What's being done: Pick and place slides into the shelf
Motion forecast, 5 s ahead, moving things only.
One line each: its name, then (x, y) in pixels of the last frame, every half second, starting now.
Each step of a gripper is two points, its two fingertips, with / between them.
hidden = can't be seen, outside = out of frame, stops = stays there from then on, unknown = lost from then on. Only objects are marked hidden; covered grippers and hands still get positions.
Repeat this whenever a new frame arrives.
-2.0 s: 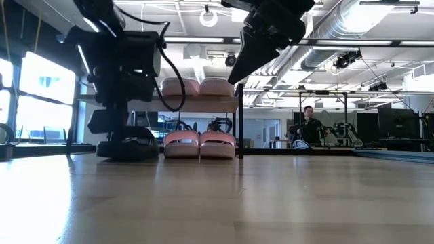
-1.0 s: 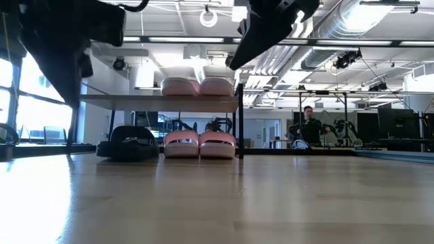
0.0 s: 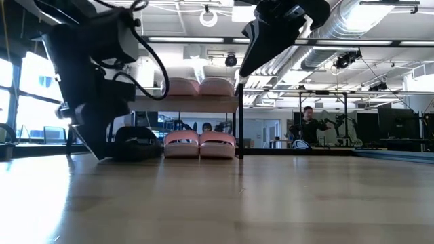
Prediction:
black slide sandal: (132, 144) (139, 144) stops
robot's left gripper: (104, 158)/(104, 158) (116, 156)/(116, 156) (127, 154)/(128, 154) (123, 158)/(125, 158) (119, 97)/(121, 89) outside outside outside outside outside outside

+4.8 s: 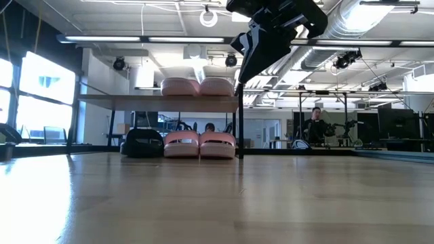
black slide sandal: hidden hidden hidden hidden hidden (67, 74) (54, 103) (63, 126) (79, 134) (87, 141) (86, 143)
robot's left gripper: outside outside outside outside (64, 56)/(64, 56) (100, 63)/(100, 63) (78, 92)/(78, 92) (82, 115)/(82, 115) (91, 121)/(91, 121) (100, 126)/(100, 126) (93, 126)/(91, 132)
robot's right gripper: (243, 81)/(243, 81) (244, 82)/(244, 82) (244, 82)/(244, 82) (242, 81)/(242, 81) (245, 32)/(245, 32) (264, 33)/(264, 33) (257, 30)/(257, 30) stops

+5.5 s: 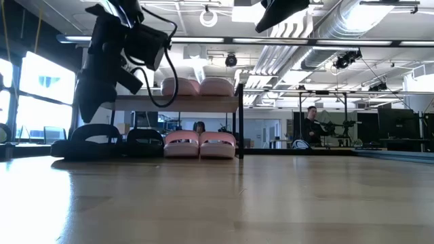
black slide sandal: (87, 143) (87, 143) (87, 143) (87, 143) (90, 143) (97, 143) (102, 142) stops
robot's left gripper: (86, 116)/(86, 122) (88, 69)/(85, 65) (69, 117)/(69, 117) (39, 157)/(39, 157) (52, 162)/(52, 162) (77, 153)/(77, 153) (84, 150)/(85, 150) (88, 148)/(88, 148) (94, 148)/(94, 148) (164, 108)/(164, 108) outside
robot's right gripper: (258, 31)/(258, 31) (259, 32)/(259, 32) (262, 34)/(262, 34) (261, 34)/(261, 34) (261, 34)/(261, 34) (261, 33)/(261, 33) (261, 33)/(261, 33) (262, 32)/(262, 32) (262, 32)/(262, 32) (285, 44)/(285, 44) (309, 39)/(309, 39)

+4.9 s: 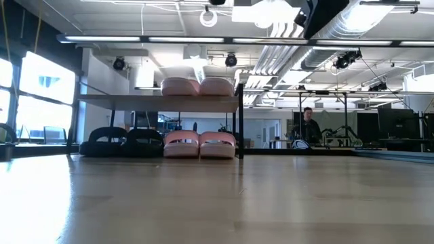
robot's left gripper: outside outside outside outside outside outside outside outside (112, 20)/(112, 20) (115, 43)/(115, 43) (116, 56)/(116, 56)
robot's right gripper: (307, 39)/(307, 39) (298, 31)/(298, 31) outside outside outside outside outside outside (341, 11)/(341, 11) (335, 36)/(335, 36) (331, 76)/(331, 76)

